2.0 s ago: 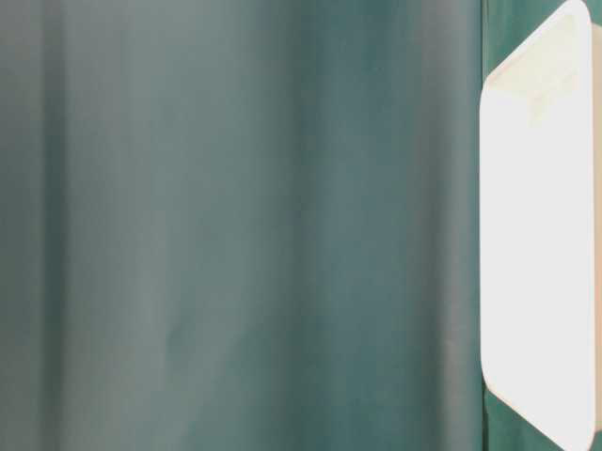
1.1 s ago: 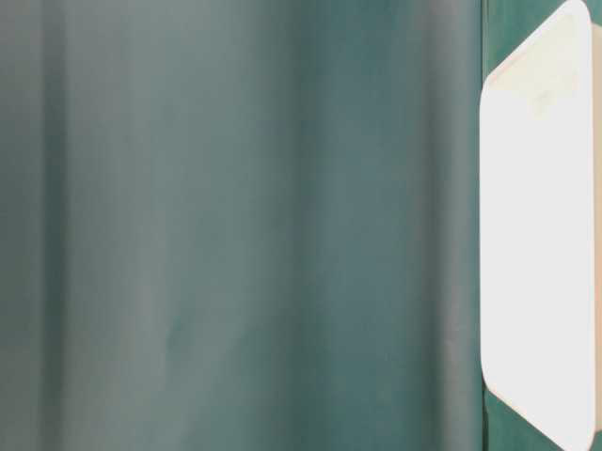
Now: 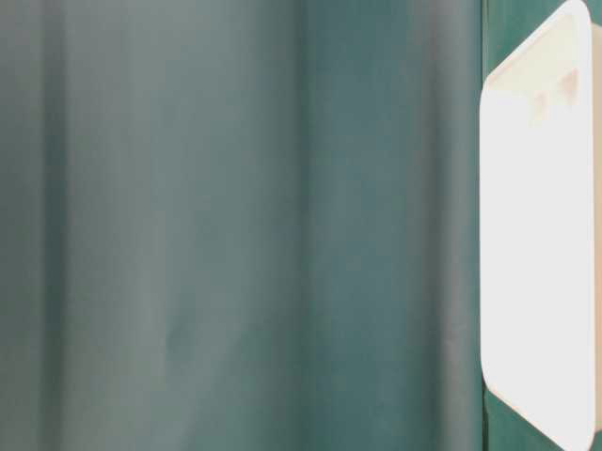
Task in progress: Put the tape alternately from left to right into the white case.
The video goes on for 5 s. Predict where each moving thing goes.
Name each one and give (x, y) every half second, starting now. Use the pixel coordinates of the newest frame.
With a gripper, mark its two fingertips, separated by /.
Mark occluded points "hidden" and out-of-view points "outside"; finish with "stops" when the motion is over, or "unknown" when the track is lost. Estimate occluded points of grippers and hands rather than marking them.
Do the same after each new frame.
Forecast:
right gripper: outside (342, 38)/(356, 4) (398, 70)/(425, 39) (415, 84)/(445, 53) (442, 65)/(473, 34) (460, 11)/(489, 0) outside outside outside outside outside
left gripper: outside outside (435, 413)/(451, 449) (441, 411)/(460, 445) (444, 410)/(464, 444) (446, 412)/(467, 446) (444, 410)/(464, 444) (443, 409)/(462, 442) stops

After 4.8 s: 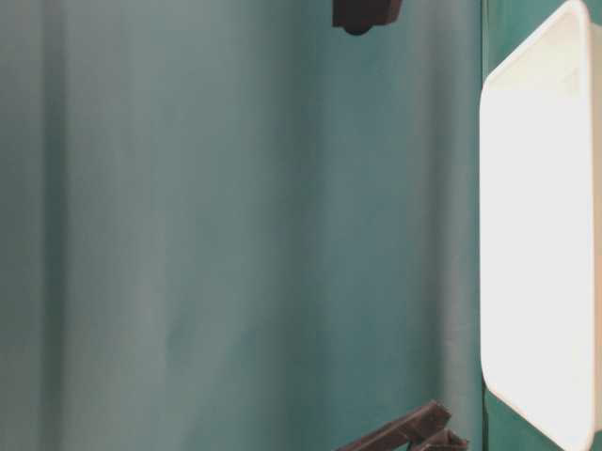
green tape roll: hidden hidden hidden hidden (496, 210) (497, 215) (499, 220) (511, 225) (532, 230) (540, 232) (540, 232)
right gripper: outside outside outside outside (473, 212)/(486, 213) (475, 216)/(488, 218) (478, 219)/(490, 222) (474, 222)/(486, 226) (467, 225)/(478, 230) (438, 210)/(467, 213) (424, 178)/(469, 168)

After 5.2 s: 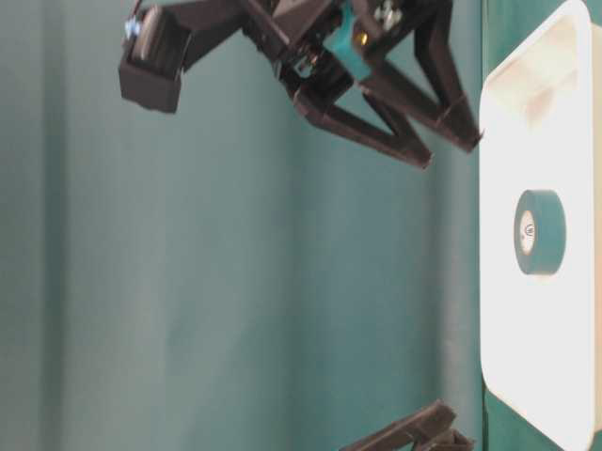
black tape roll: hidden hidden hidden hidden hidden hidden hidden hidden hidden (591, 449) (543, 422)
right gripper: (427, 163)/(474, 146) (449, 145)/(503, 116) (458, 140)/(515, 107) (459, 141)/(516, 110) (464, 145)/(522, 113) (468, 149)/(527, 117) (468, 150)/(527, 118) (476, 150)/(537, 118) stops
left gripper: (447, 408)/(465, 438) (448, 408)/(466, 438) (472, 430)/(494, 445) outside outside outside outside outside outside outside (513, 425)/(526, 436)

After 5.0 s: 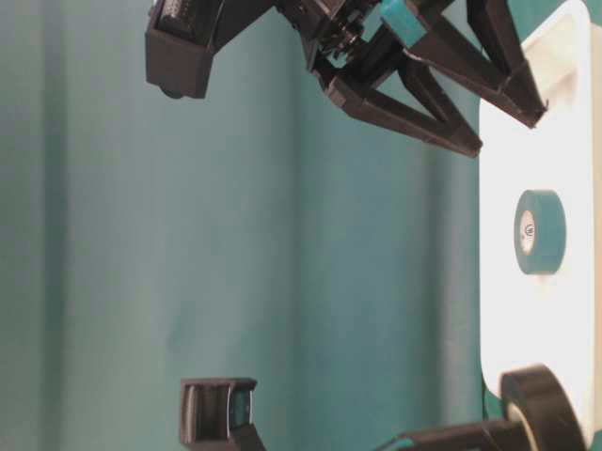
black tape roll: (544, 423) (485, 377) (500, 348) (518, 337) (535, 325) stops
right gripper: (478, 152)/(538, 120) (478, 152)/(538, 120) (478, 152)/(538, 120) (478, 152)/(538, 120) (478, 152)/(538, 120) (478, 152)/(538, 120) (478, 152)/(538, 120) (478, 152)/(538, 120) (478, 152)/(538, 120) (480, 151)/(540, 119) (522, 130)/(597, 71)
left gripper: (514, 426)/(527, 436) (462, 376)/(474, 380) (483, 347)/(494, 348) (485, 340)/(495, 343) (487, 334)/(496, 337) (486, 335)/(495, 339) (473, 343)/(482, 347) (456, 369)/(490, 389) (515, 421)/(564, 449) (525, 428)/(578, 449) (525, 428)/(579, 449)

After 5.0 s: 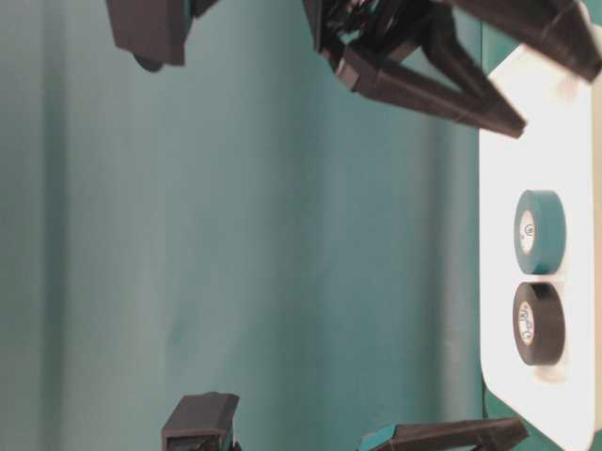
right gripper: (521, 131)/(597, 72) (569, 91)/(600, 14) outside outside outside outside outside outside outside (491, 139)/(515, 132) (485, 135)/(506, 130)
left gripper: (525, 428)/(578, 449) (528, 431)/(582, 449) (529, 431)/(583, 449) (538, 432)/(589, 449) (541, 430)/(591, 449) (546, 426)/(596, 449) stops

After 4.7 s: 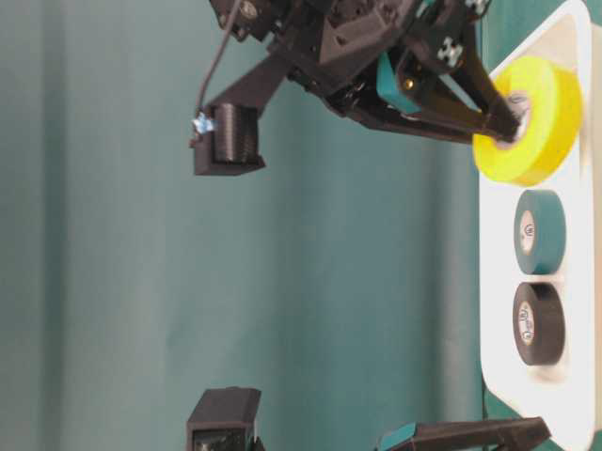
yellow tape roll: (527, 121) (510, 122) (493, 123) (491, 124) (518, 127) (546, 130) stops
right gripper: (491, 139)/(515, 132) (482, 133)/(500, 129) (472, 128)/(485, 127) (471, 129)/(483, 130) (477, 129)/(490, 130) (483, 129)/(496, 130) (477, 133)/(498, 137) (445, 145)/(492, 140) (454, 146)/(510, 125) (483, 131)/(548, 98) (494, 123)/(560, 86)

